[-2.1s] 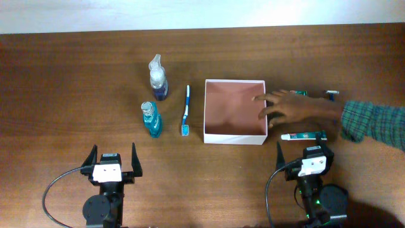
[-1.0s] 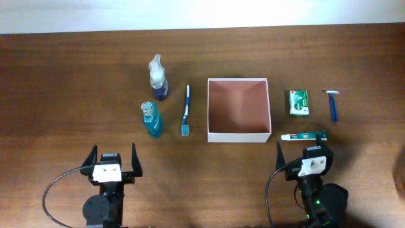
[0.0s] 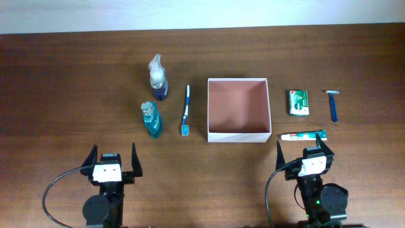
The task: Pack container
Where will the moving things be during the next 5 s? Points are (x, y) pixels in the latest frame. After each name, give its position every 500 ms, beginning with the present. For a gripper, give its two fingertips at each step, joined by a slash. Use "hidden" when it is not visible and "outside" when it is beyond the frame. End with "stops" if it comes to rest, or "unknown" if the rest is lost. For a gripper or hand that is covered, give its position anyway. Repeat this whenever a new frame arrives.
robot's right gripper: (279, 143)/(313, 136) (279, 143)/(313, 136) (279, 143)/(313, 136) (279, 142)/(313, 136) (291, 135)/(331, 128) (295, 124)/(335, 115) (301, 130)/(340, 128) (303, 130)/(342, 130) (307, 135)/(347, 136) (316, 155)/(358, 159) (319, 157)/(359, 164)

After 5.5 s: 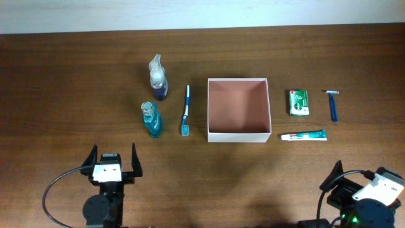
robot's left gripper: (97, 147)/(131, 144) (97, 147)/(131, 144) (94, 142)/(130, 140) (74, 131)/(117, 129) (74, 107)/(121, 113) (99, 96)/(137, 103) (118, 99)/(152, 100) (126, 102)/(159, 104) (131, 110)/(163, 112) (135, 116)/(165, 117) (137, 116)/(164, 117)
robot's right gripper: (339, 162)/(378, 180) (348, 164)/(387, 186) stops

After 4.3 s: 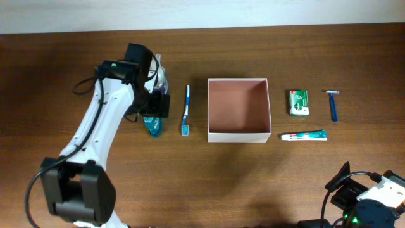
teal mouthwash bottle: (152, 120) (152, 120) (152, 120) (152, 120) (152, 120) (157, 116) (176, 101) (196, 87) (213, 71) (222, 72) (222, 80)
robot's left gripper: (133, 113)/(164, 115) (136, 116)/(166, 117) (140, 117)/(160, 118) (143, 116)/(159, 117) (145, 116)/(156, 117) (144, 111)/(156, 112) (143, 89)/(155, 90) (189, 86)/(202, 89) (203, 63)/(216, 64) (214, 68)/(226, 69) (213, 75)/(226, 76)

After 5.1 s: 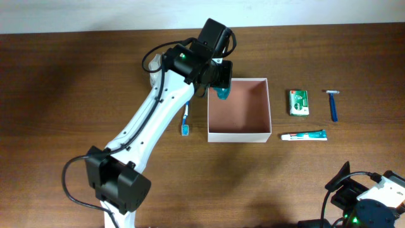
teal mouthwash bottle: (221, 81) (219, 87) (217, 91) (215, 89) (216, 87) (216, 90) stops
robot's left gripper: (213, 76)/(226, 77) (212, 81)/(224, 82) (212, 86)/(224, 87) (208, 84)/(220, 85) (210, 82)/(222, 83) (210, 85)/(221, 87) (208, 82)/(225, 85) (211, 58)/(232, 61) (155, 36)/(192, 39) (122, 42)/(158, 45) (137, 54)/(168, 59)

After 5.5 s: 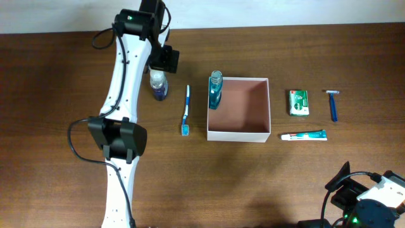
robot's left gripper: (144, 65)/(172, 70) (145, 64)/(172, 69) (146, 66)/(172, 69) (146, 69)/(172, 72) (149, 69)/(169, 72) (149, 71)/(165, 73) stops

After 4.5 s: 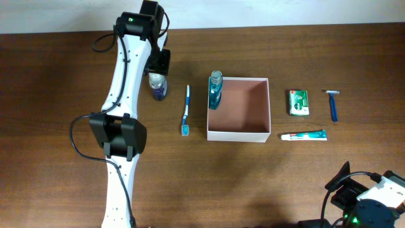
clear pump bottle with purple liquid: (158, 79) (158, 79) (158, 79) (158, 79) (158, 79) (158, 78) (166, 70) (177, 61) (192, 52) (211, 51) (232, 55)
robot's left gripper: (149, 71)/(164, 73) (149, 71)/(164, 73) (148, 69)/(163, 72) (150, 69)/(162, 71) (150, 69)/(161, 71) (151, 68)/(160, 70) (151, 66)/(160, 67) (144, 28)/(155, 29) (196, 17)/(207, 20) (215, 15)/(226, 20) (238, 23)/(249, 29)

